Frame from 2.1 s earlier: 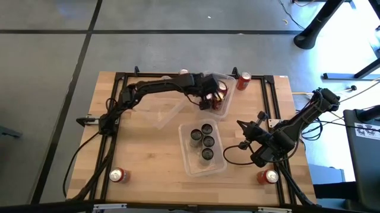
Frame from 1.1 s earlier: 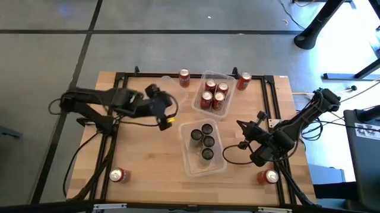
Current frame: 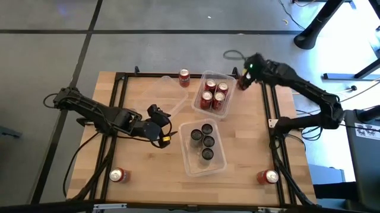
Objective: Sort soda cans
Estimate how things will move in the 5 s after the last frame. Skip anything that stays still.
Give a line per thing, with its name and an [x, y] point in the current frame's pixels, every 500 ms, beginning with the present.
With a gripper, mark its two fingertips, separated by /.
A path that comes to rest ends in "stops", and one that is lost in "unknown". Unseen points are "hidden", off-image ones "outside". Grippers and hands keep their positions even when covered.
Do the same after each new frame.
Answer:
red soda can: [243, 81] [243, 81] [243, 81] [243, 81] [243, 81] [243, 81] [243, 81] [243, 81] [243, 81] [246, 76] [249, 69]
robot's left gripper: [171, 116]/[178, 131] [171, 116]/[177, 131] [171, 116]/[177, 131] [171, 116]/[178, 131] [172, 117]/[178, 132] [171, 117]/[178, 132] [171, 117]/[178, 132] [171, 117]/[178, 132] [171, 117]/[178, 132] [168, 117]/[176, 130] [149, 109]/[161, 119]
robot's right gripper: [244, 78]/[254, 71] [243, 75]/[253, 71] [243, 76]/[253, 71] [243, 74]/[254, 69] [241, 78]/[252, 73] [240, 79]/[250, 75] [240, 79]/[249, 75] [239, 81]/[251, 76] [240, 80]/[249, 76] [245, 77]/[254, 73] [250, 67]/[260, 63]

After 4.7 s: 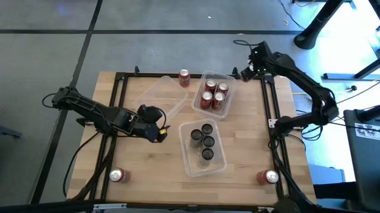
red soda can: [248, 72] [249, 68] [244, 68] [233, 71] [222, 73] [210, 81] [197, 91] [181, 98] [177, 100] [177, 101] [176, 103]
clear plastic bin: [160, 102] [161, 103] [163, 104] [164, 107] [165, 111] stops
robot's left gripper: [161, 114]/[170, 126] [142, 105]/[154, 114] [151, 115]/[160, 126] [161, 119]/[170, 130] [169, 121]/[177, 132] [181, 122]/[189, 132] [179, 117]/[185, 128] [163, 98]/[172, 109] [155, 94]/[166, 103] [159, 99]/[169, 109] [151, 99]/[161, 108]
robot's right gripper: [248, 72]/[257, 68] [250, 67]/[260, 63] [247, 66]/[256, 62] [242, 67]/[249, 62] [226, 74]/[232, 66] [216, 83]/[221, 74] [201, 93]/[205, 83] [183, 99]/[187, 89] [180, 102]/[183, 92] [175, 101]/[178, 91] [174, 103]/[178, 94]

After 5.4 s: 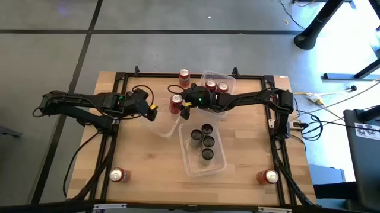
red soda can: [176, 104] [176, 104] [176, 106] [172, 107] [169, 108] stops
clear plastic bin: [165, 111] [166, 112] [172, 117] stops
clear plastic bin with black cans: [202, 147] [202, 147] [214, 150] stops
robot's left gripper: [147, 99]/[158, 106] [134, 105]/[146, 110] [144, 116]/[154, 122] [144, 115]/[154, 121] [144, 114]/[155, 121] [144, 114]/[155, 121] [144, 114]/[154, 121] [145, 115]/[154, 123] [162, 120]/[164, 134] [172, 119]/[172, 138] [152, 146]/[149, 163]
robot's right gripper: [174, 104]/[178, 95] [174, 104]/[178, 95] [174, 106]/[178, 96] [164, 109]/[167, 100] [165, 109]/[169, 99] [166, 111]/[170, 99] [165, 110]/[170, 98] [171, 110]/[174, 95] [202, 130]/[201, 113] [218, 141]/[218, 125] [221, 141]/[224, 126]

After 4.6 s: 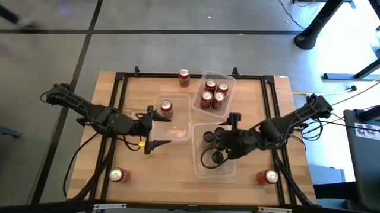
red soda can: [119, 175] [119, 175] [119, 175] [119, 175] [119, 175] [119, 175] [119, 175] [121, 174] [132, 163] [157, 131] [167, 114]
robot's left gripper: [171, 122]/[171, 141] [151, 151]/[147, 167] [143, 160]/[146, 175] [116, 162]/[124, 175] [111, 166]/[119, 180] [112, 169]/[120, 183] [114, 169]/[122, 183] [116, 170]/[122, 180] [128, 159]/[134, 170] [149, 125]/[154, 137] [159, 105]/[164, 117]

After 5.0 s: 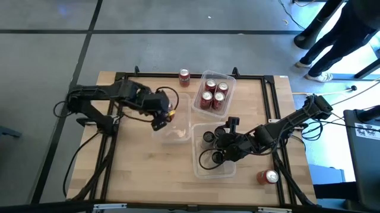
red soda can: [167, 114] [168, 118] [168, 122] stops
robot's left gripper: [159, 105]/[164, 117] [165, 108]/[170, 119] [165, 117]/[169, 128] [165, 118]/[169, 128] [165, 115]/[169, 128] [179, 92]/[185, 106] [174, 73]/[184, 84] [169, 66]/[181, 74] [179, 63]/[191, 69] [179, 64]/[191, 69] [181, 71]/[192, 76]

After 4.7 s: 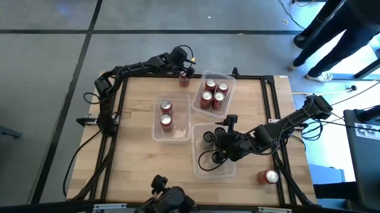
red soda can: [184, 78] [185, 77] [185, 75] [183, 74] [179, 79] [177, 92] [178, 101] [179, 106] [178, 109] stops
robot's left gripper: [181, 66]/[192, 72] [181, 72]/[191, 78] [182, 73]/[190, 78] [182, 67]/[190, 73] [176, 71]/[185, 79] [176, 86]/[183, 96] [177, 95]/[185, 104] [178, 99]/[185, 107] stops

